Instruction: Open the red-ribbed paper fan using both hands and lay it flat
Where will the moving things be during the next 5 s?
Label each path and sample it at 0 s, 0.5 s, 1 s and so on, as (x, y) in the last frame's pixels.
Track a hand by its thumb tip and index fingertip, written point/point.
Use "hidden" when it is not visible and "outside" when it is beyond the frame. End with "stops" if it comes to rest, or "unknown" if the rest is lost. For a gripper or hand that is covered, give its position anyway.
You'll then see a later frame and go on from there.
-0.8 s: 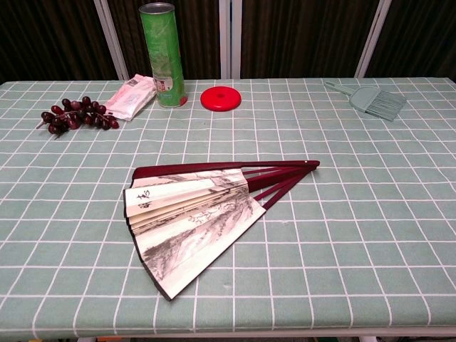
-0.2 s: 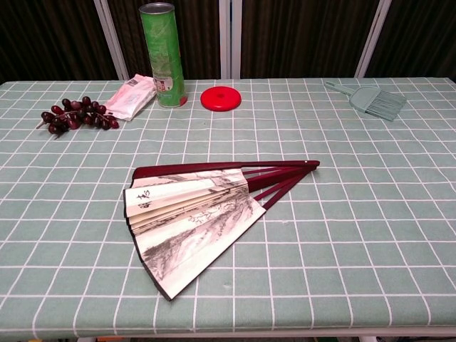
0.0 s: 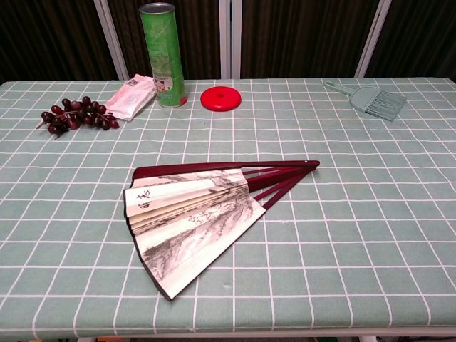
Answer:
red-ribbed paper fan: (199, 212) (199, 212) (199, 212) (199, 212) (199, 213) (199, 213) (197, 211) (132, 150) (125, 71) (131, 59) (134, 52)
left hand: outside outside (137, 141)/(159, 116) (184, 164)/(205, 143) (194, 174)/(214, 153) (203, 179)/(221, 158) (209, 175)/(212, 160) (162, 104)/(161, 88) (98, 1)/(94, 0) outside outside
right hand: outside outside outside outside outside outside outside outside (407, 162)/(358, 118) (324, 97)/(297, 61) (254, 74)/(246, 47)

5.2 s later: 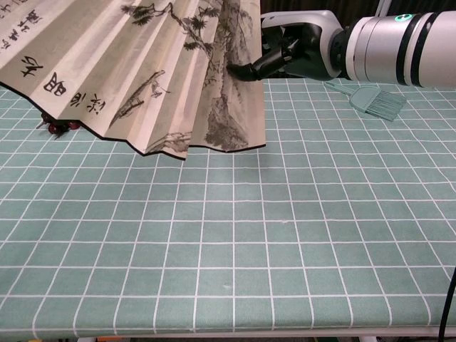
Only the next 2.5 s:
red-ribbed paper fan: (135, 50) (171, 57) (189, 68) (217, 87) (249, 130) (259, 169)
left hand: outside (82, 31)/(63, 10) (81, 78)/(83, 50) (102, 113)/(114, 87) (104, 176)/(154, 120) (98, 187)/(153, 119)
right hand: (228, 68)/(227, 46) (289, 17)/(292, 7) (329, 4)/(335, 1) (353, 41)/(343, 21) (366, 109)/(339, 44) (383, 176)/(351, 105)

